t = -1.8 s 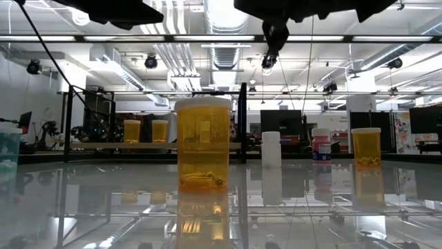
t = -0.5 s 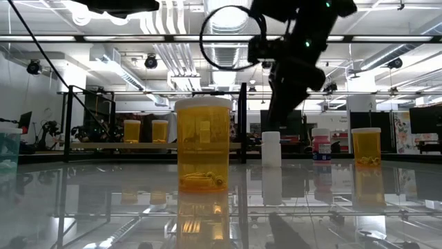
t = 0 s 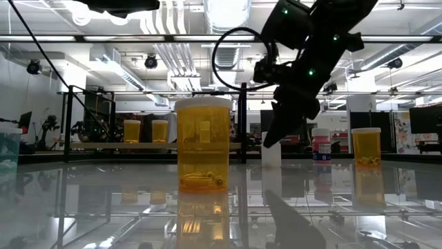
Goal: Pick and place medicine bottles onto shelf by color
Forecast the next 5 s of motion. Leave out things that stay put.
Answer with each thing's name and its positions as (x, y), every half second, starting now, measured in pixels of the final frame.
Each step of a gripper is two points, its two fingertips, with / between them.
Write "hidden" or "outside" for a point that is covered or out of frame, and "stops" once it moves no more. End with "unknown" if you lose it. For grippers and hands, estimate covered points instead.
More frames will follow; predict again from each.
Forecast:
white plastic bottle: (271, 149) (254, 118) (205, 68) (178, 90) (181, 109) (190, 121) (196, 128) (198, 129) stops
robot's left gripper: (156, 4)/(154, 3) (152, 7)/(150, 7) outside outside outside outside outside outside outside outside (124, 29)/(122, 24)
robot's right gripper: (262, 147)/(263, 142) (248, 121)/(249, 122) (197, 46)/(200, 53) (163, 78)/(170, 80) (181, 120)/(187, 119) (183, 123)/(191, 123) (186, 103)/(192, 104) (191, 118)/(191, 118) (200, 116)/(200, 116) (199, 95)/(199, 95) (212, 59)/(212, 59)

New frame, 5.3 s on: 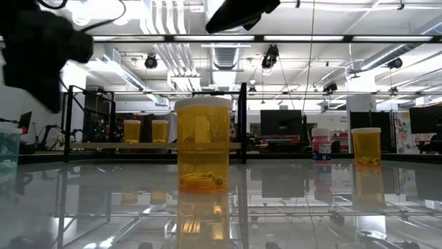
teal pill bottle: (6, 151) (6, 151) (6, 151) (6, 151) (6, 151) (56, 130) (141, 94) (166, 107) (178, 131) stops
robot's left gripper: (53, 111)/(54, 109) (3, 106)/(4, 104) outside/(5, 102) outside/(8, 132) outside/(9, 137) (15, 125)/(22, 126) (139, 74)/(142, 73) (176, 107)/(178, 107) (174, 121)/(175, 123) stops
robot's right gripper: (207, 29)/(207, 30) (228, 50)/(228, 50) (268, 35)/(268, 35) (276, 41)/(276, 41) (276, 40)/(275, 40) (276, 40)/(275, 40) (276, 41)/(276, 41) (278, 48)/(278, 48) stops

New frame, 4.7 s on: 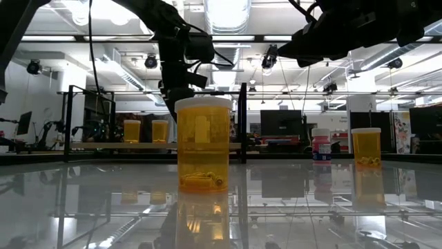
robot's left gripper: (176, 121)/(177, 123) (176, 121)/(178, 124) (169, 106)/(171, 109) (161, 60)/(165, 52) (34, 8)/outside outside outside outside outside outside (96, 84)/(88, 80)

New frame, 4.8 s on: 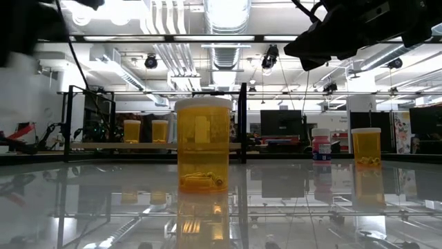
white plastic bottle: (17, 86) (60, 99) (103, 112) (138, 124) (136, 128) stops
robot's left gripper: (15, 76)/(0, 68) (140, 94)/(137, 96) (134, 109)/(135, 111) (135, 117)/(136, 118) (132, 121)/(135, 122) (131, 121)/(135, 123) (126, 107)/(129, 108) (161, 54)/(162, 46) (164, 17)/(160, 3) (159, 22)/(155, 9) (158, 18)/(153, 5)
robot's right gripper: (285, 46)/(285, 46) (285, 46)/(285, 47) (286, 47)/(285, 47) (286, 48)/(286, 48) (287, 50)/(286, 50) (287, 50)/(286, 50) (287, 50)/(287, 51) (285, 46)/(284, 47) (250, 49)/(239, 68) (209, 71)/(200, 94) (210, 104)/(203, 119)

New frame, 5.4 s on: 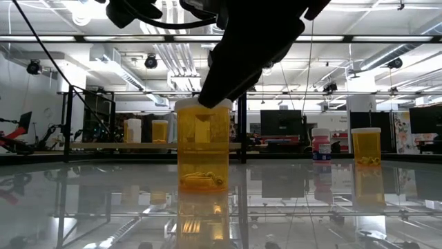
amber pill bottle with white cap: (203, 144) (201, 143) (192, 129) (179, 109) (165, 89) (164, 109) (170, 122) (172, 128) stops
robot's left gripper: (159, 14)/(154, 1) (159, 15)/(154, 2) (157, 13)/outside outside outside outside outside outside outside (161, 3)/outside (185, 82)/(186, 82)
robot's right gripper: (208, 108)/(200, 121) (204, 137)/(198, 141) (199, 108)/(196, 116) (164, 49)/(169, 58) (160, 81)/(168, 86) (160, 107)/(168, 110) (166, 119)/(173, 121) (166, 123)/(174, 124) (171, 94)/(180, 98) (197, 39)/(201, 44) (205, 30)/(206, 33)

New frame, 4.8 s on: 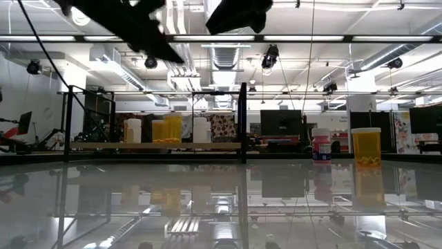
robot's left gripper: (180, 61)/(182, 62) (184, 90)/(184, 90) (181, 103)/(181, 103) (183, 116)/(183, 116) (181, 117)/(181, 117) (180, 87)/(180, 87) (178, 108)/(178, 108) (174, 114)/(174, 114) (179, 90)/(179, 90) (179, 115)/(179, 115) (182, 95)/(182, 95)
robot's right gripper: (207, 29)/(209, 33) (210, 49)/(210, 51) (214, 57)/(214, 58) (214, 58)/(215, 60) (215, 59)/(215, 60) (216, 62)/(216, 63) (219, 67)/(219, 68) stops

